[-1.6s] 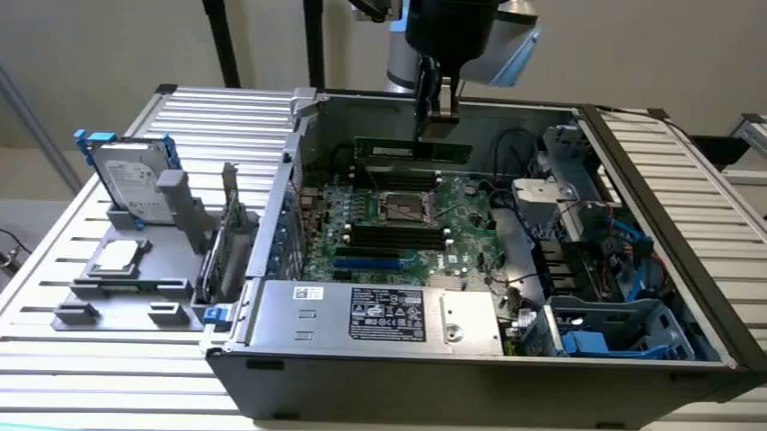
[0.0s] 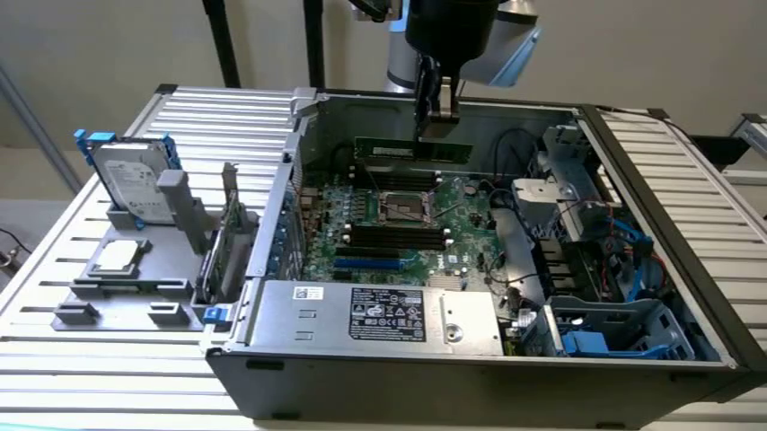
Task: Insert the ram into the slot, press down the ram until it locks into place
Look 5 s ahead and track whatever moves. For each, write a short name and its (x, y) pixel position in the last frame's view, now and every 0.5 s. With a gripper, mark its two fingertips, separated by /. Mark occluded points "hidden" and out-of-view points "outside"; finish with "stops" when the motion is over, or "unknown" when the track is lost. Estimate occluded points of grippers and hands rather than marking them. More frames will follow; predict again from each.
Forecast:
green RAM stick: (412, 151) (412, 153) (411, 155) (411, 156) (408, 162) (405, 168) (402, 174) (401, 179) (401, 184) (400, 189) (400, 194)
black robot gripper: (416, 146)/(416, 141) (415, 148)/(415, 143) (415, 150)/(415, 145) (415, 152)/(415, 147) (412, 158)/(412, 153) (409, 164)/(409, 159) (406, 170)/(406, 165) (405, 175)/(405, 170) (404, 180)/(404, 175) (404, 186)/(404, 181) (404, 192)/(404, 187)

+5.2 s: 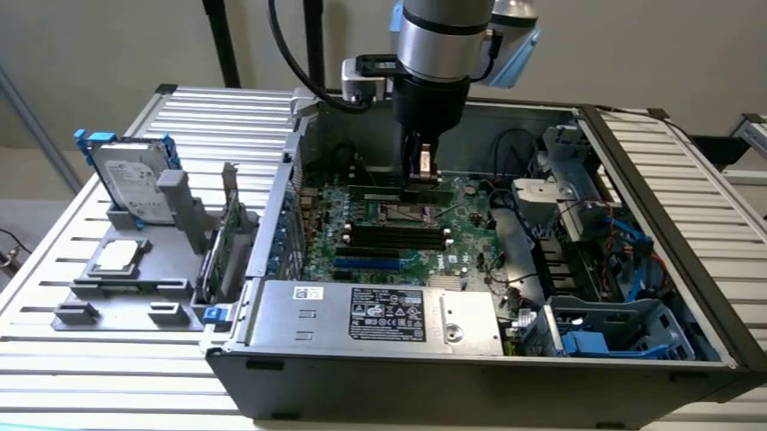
green RAM stick: (400, 196) (400, 201) (400, 206) (400, 212) (399, 217) (399, 222) (399, 226) stops
black robot gripper: (404, 194)/(404, 189) (404, 198)/(404, 194) (404, 204)/(404, 199) (405, 210)/(405, 205) (404, 215)/(404, 210) (404, 219)/(404, 214) (404, 223)/(404, 219) stops

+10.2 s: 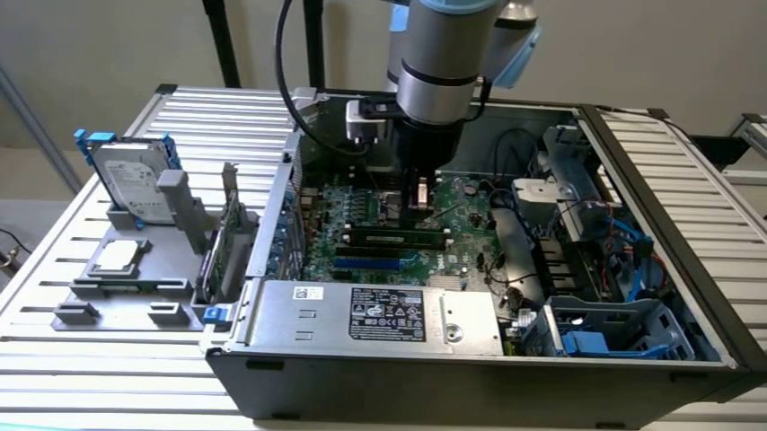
black robot gripper: (404, 224)/(404, 210) (401, 222)/(401, 211) (399, 220)/(399, 212) (398, 219)/(398, 214) (398, 219)/(398, 214) (397, 221)/(397, 217) stops

